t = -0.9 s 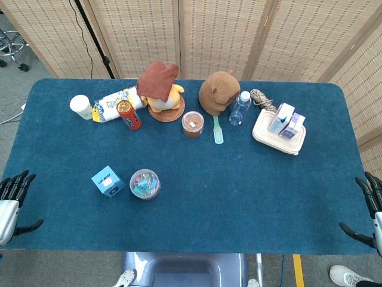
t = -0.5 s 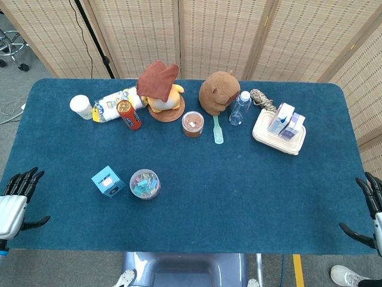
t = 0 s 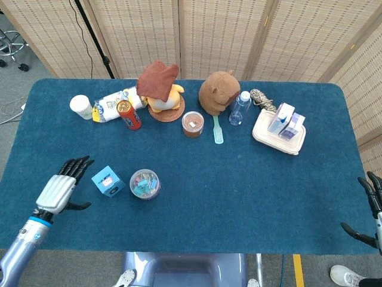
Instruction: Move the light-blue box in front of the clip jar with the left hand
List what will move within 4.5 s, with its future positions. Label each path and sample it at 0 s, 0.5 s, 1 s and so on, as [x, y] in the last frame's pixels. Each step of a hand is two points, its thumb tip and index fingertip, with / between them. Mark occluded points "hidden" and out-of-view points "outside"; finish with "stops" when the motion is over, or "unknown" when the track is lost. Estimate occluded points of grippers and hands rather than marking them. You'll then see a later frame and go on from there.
light-blue box: [109, 182] [109, 182] [109, 181] [109, 185] [117, 211] [141, 222] [148, 218] [147, 216] [147, 212] [147, 212]
left robot hand: [91, 203]/[94, 161] [112, 196]/[114, 159] [117, 187]/[116, 165] [115, 192]/[116, 172] [117, 225]/[129, 203] [138, 238]/[156, 217] [145, 232]/[162, 214] [144, 230]/[162, 210] [141, 229]/[164, 201] [137, 231]/[159, 200]

